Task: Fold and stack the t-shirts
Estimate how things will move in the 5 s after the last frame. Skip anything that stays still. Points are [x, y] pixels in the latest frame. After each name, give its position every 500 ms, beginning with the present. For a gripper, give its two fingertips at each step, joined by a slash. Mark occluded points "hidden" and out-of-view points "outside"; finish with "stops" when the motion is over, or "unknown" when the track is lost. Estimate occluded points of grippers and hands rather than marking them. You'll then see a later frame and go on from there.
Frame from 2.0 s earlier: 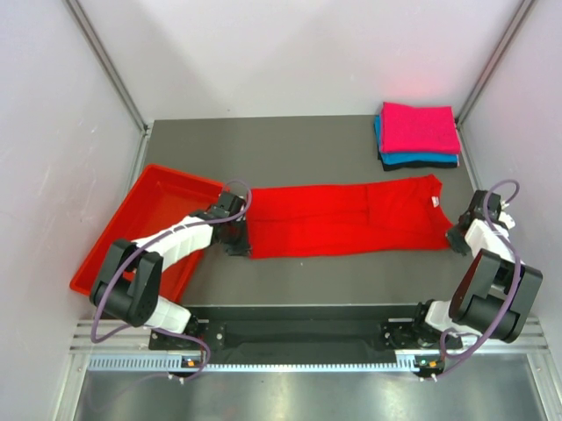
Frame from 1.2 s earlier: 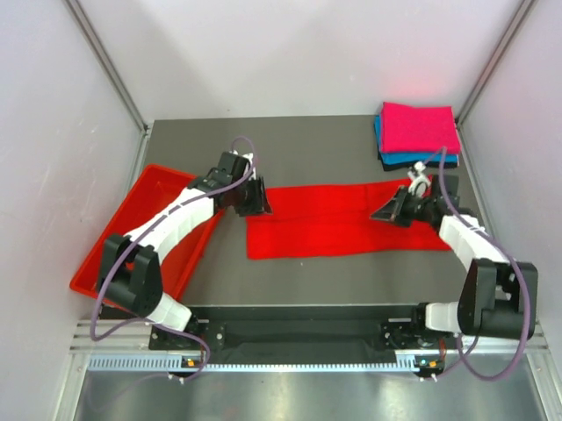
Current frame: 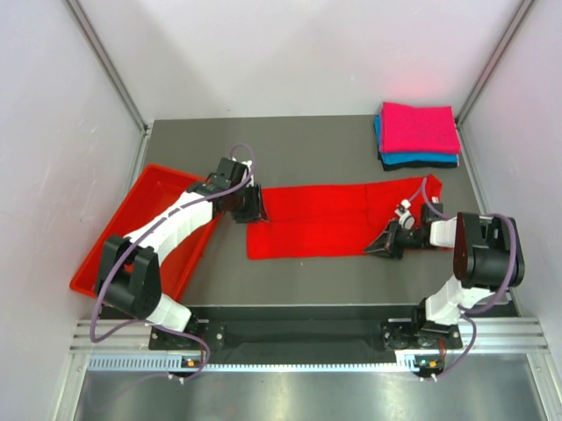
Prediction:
robot's right gripper: [365, 250]/[365, 250] [376, 239]/[376, 239] [392, 244]/[392, 244] [416, 211]/[417, 212] [418, 178]/[425, 183] [406, 180]/[413, 184] [393, 168]/[400, 169] [366, 183]/[371, 183] [365, 187]/[369, 187] [367, 184]/[371, 184] [369, 190]/[369, 190]

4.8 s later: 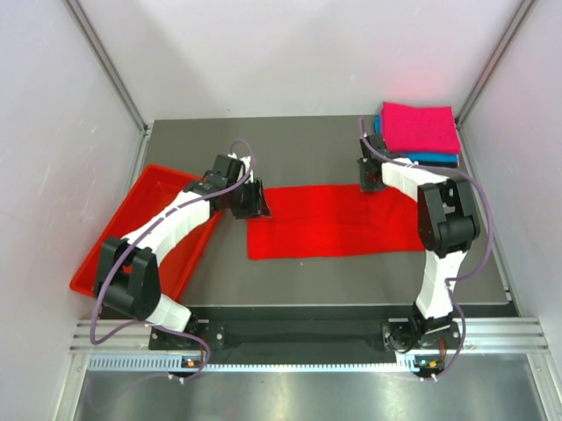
red t-shirt: [350, 218] [350, 218] [350, 218] [350, 218] [350, 218] [350, 218] [350, 218] [350, 218] [346, 224] [343, 230] [340, 234]
robot's left gripper: [260, 216]/[270, 215] [260, 216]/[270, 215] [260, 217]/[270, 216] [262, 220]/[272, 219] [253, 248]/[264, 247] [250, 237]/[262, 235] [246, 251]/[258, 249] [252, 257]/[252, 257] [258, 274]/[258, 274] [251, 283]/[251, 283] [247, 269]/[260, 268]
robot's right gripper: [367, 189]/[371, 189] [368, 189]/[368, 189] [364, 185]/[364, 185] [365, 182]/[373, 182] [395, 222]/[401, 224] [406, 220]/[412, 223] [408, 203]/[415, 207] [408, 199]/[417, 202] [422, 201]/[431, 205] [427, 207]/[434, 213] [418, 205]/[425, 212]

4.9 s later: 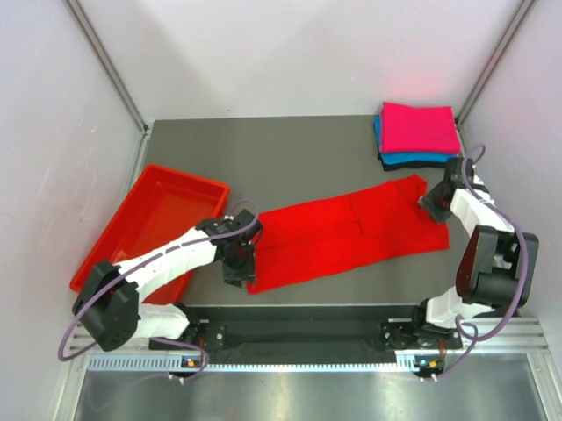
red t-shirt: [340, 234] [340, 234] [340, 234] [339, 234] [338, 232] [338, 232] [335, 231] [330, 228] [314, 224] [303, 210] [296, 202]
robot's left gripper: [242, 286]/[252, 285] [255, 224]/[270, 222] [253, 250]/[265, 248] [236, 254]/[250, 251] [252, 260]/[265, 262] [260, 280]/[270, 283] [262, 292]/[273, 292] [257, 282]/[269, 280] [239, 250]/[253, 246] [243, 259]/[257, 255] [259, 268]/[272, 265]
robot's right gripper: [422, 210]/[429, 217] [408, 201]/[415, 211] [394, 199]/[400, 209] [388, 196]/[395, 205] [386, 194]/[393, 203] [386, 194]/[393, 202] [383, 191]/[390, 199] [366, 180]/[374, 188] [337, 168]/[345, 175] [303, 151]/[311, 156] [310, 135]/[319, 142]

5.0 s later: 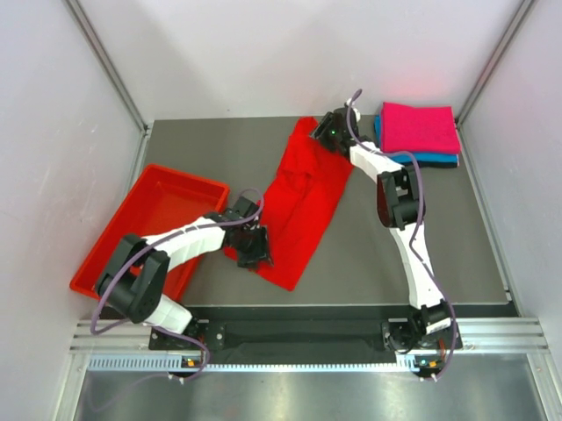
red t-shirt: [296, 202] [296, 202] [296, 202] [296, 202] [296, 202] [296, 202] [296, 202] [303, 209] [308, 215] stops
robot's left gripper: [259, 268]/[273, 265] [267, 272]/[280, 271] [259, 262]/[274, 261] [255, 221]/[268, 218] [245, 204]/[258, 201] [246, 200]/[259, 196] [247, 206]/[260, 202] [249, 238]/[261, 236] [253, 267]/[265, 264] [250, 278]/[262, 275] [248, 280]/[261, 277]
robot's right gripper: [310, 135]/[319, 142] [322, 134]/[336, 141] [338, 171]/[357, 185] [316, 220]/[334, 228] [300, 271]/[310, 275] [294, 281]/[302, 285] [299, 284]/[299, 284] [319, 291]/[319, 291] [334, 296]/[334, 296] [338, 298]/[338, 298] [333, 298]/[341, 301]

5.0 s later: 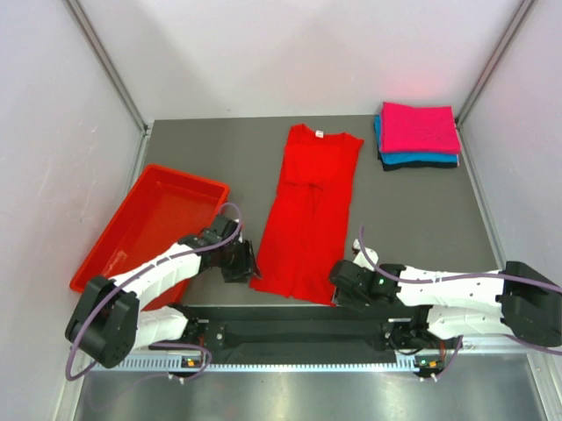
red t-shirt: [310, 217] [311, 217] [312, 218] [312, 212] [313, 199] [314, 189] [314, 184] stops
robot's left gripper: [248, 280]/[261, 277] [256, 284]/[256, 284] [260, 287]/[260, 287] [269, 271]/[269, 271] [277, 232]/[277, 232] [279, 188]/[279, 188] [284, 175]/[284, 175] [283, 172]/[283, 172] [279, 168]/[283, 165] [282, 170]/[282, 170] [289, 180]/[289, 180]
robot's right gripper: [333, 298]/[341, 301] [337, 304]/[337, 304] [339, 307]/[339, 307] [339, 294]/[339, 294] [348, 254]/[348, 254] [355, 207]/[355, 207] [355, 194]/[355, 194] [355, 186]/[355, 186] [351, 181]/[357, 181] [351, 175]/[351, 175] [342, 190]/[342, 190]

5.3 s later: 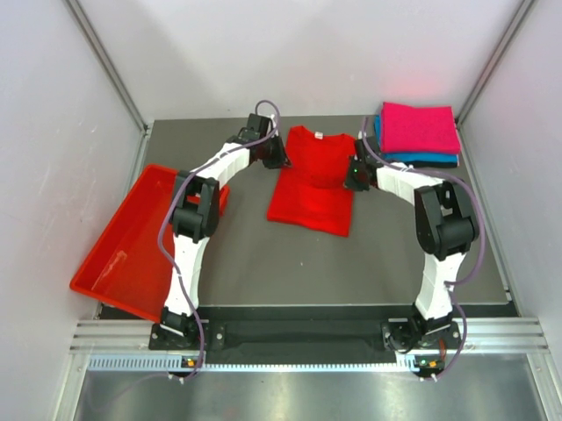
robot's left gripper: [291, 166]/[291, 166] [283, 168]/[287, 167] [280, 167]/[286, 167] [282, 171]/[287, 171] [286, 170]/[286, 170] [283, 173]/[283, 173] [280, 172]/[283, 171] [268, 164]/[274, 163] [291, 192]/[296, 190] [289, 203]/[293, 201] [280, 215]/[285, 213]
robot's right gripper: [346, 187]/[346, 187] [345, 177]/[347, 178] [350, 176]/[354, 177] [347, 179]/[352, 179] [351, 179]/[353, 179] [356, 179]/[356, 179] [355, 177]/[358, 178] [351, 168]/[375, 174] [356, 175]/[365, 179] [297, 202]/[297, 202] [292, 217]/[292, 217]

